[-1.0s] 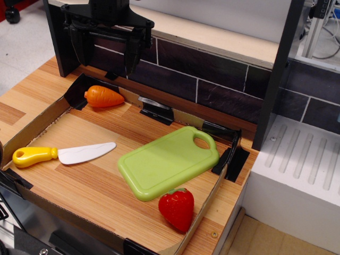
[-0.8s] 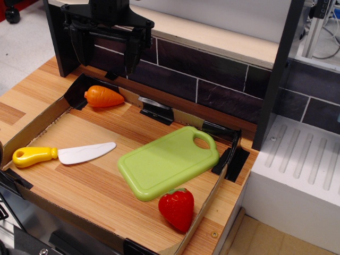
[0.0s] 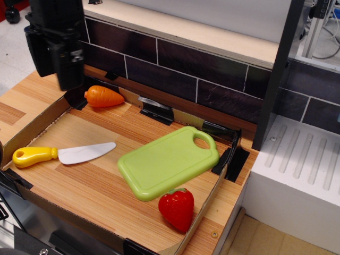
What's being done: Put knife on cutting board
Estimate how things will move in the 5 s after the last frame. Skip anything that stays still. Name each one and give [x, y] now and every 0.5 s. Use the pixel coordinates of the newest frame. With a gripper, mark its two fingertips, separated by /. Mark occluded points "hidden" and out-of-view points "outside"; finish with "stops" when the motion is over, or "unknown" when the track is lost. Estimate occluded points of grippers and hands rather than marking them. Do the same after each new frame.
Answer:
toy knife with yellow handle: [64, 155] [64, 155] [64, 155] [64, 155] [64, 155] [64, 155] [64, 155] [65, 156] [82, 137] [120, 144] [158, 151]
black robot gripper: [47, 75]/[72, 89] [23, 95]/[30, 121] [18, 104]/[19, 133] [27, 109]/[28, 138] [35, 124]/[36, 153] [36, 140]/[37, 169] [35, 145]/[36, 169] [37, 154]/[38, 167] [54, 137]/[56, 148] [93, 144]/[95, 155] [132, 151]/[135, 161]

